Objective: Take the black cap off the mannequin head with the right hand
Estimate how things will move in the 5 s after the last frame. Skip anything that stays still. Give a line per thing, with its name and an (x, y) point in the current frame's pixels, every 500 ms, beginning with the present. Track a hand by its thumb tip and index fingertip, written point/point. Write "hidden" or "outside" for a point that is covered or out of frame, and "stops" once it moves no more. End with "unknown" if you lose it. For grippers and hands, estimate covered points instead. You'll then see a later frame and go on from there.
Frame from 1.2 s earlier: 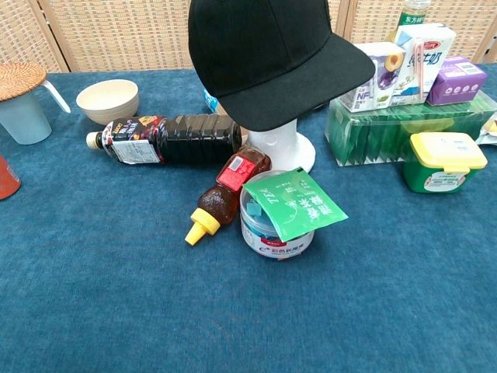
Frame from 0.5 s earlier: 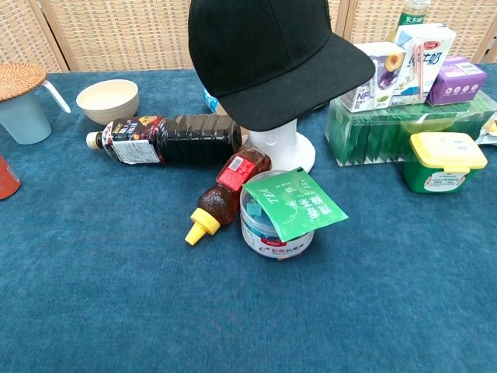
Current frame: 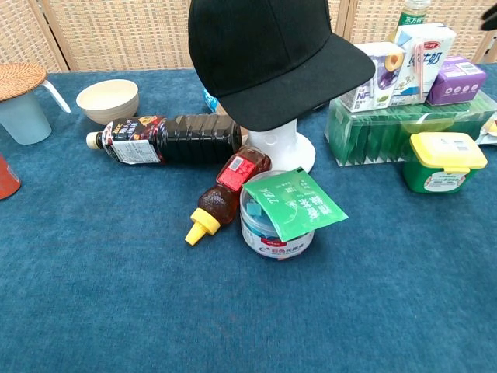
black baseball cap: (273, 53) (273, 53) (273, 53) (275, 56) (281, 23) (286, 5) hidden (431, 0) (431, 6) (431, 23) (431, 31)
right robot hand: (495, 138)/(481, 27) (442, 128)/(391, 34) (380, 125)/(339, 58) (336, 119)/(304, 80) (318, 63)/(304, 47) outside outside outside outside (486, 107)/(495, 72) outside

